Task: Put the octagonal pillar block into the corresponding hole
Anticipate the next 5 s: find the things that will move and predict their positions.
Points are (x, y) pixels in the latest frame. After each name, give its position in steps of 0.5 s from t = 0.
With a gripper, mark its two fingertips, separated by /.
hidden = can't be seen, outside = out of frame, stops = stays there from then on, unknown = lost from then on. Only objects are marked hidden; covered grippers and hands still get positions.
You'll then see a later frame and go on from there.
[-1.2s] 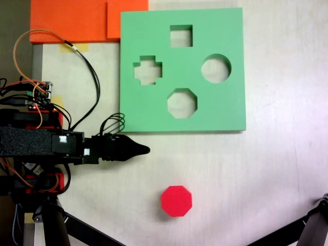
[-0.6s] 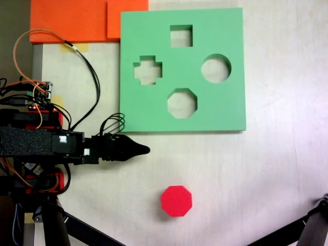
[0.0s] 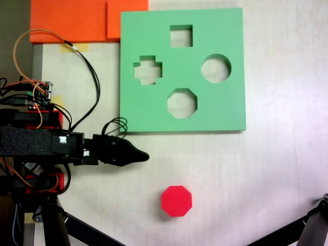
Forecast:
red octagonal block: (176, 201) (176, 201) (176, 201) (176, 201) (176, 201) (175, 200) (173, 200) (172, 190) (174, 145) (175, 100) (177, 98)
gripper: (144, 150)/(122, 149) (135, 168)/(116, 154) (155, 180)/(114, 149) (186, 198)/(142, 159) (191, 212)/(153, 172) (184, 209)/(155, 177) (173, 206)/(150, 179) (175, 195)/(150, 169) (177, 127)/(144, 113) (183, 109)/(149, 97) (182, 108)/(149, 97)

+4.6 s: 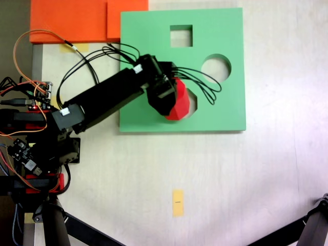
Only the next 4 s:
red octagonal block: (174, 99) (178, 98) (181, 98) (181, 98) (181, 100) stops
gripper: (182, 108)/(149, 96) (185, 107)/(152, 96) (188, 105)/(156, 95) (188, 106)/(156, 95) (203, 110)/(153, 93) (198, 104)/(141, 95) (163, 152)/(117, 142) (145, 151)/(108, 150) (146, 149)/(118, 151)

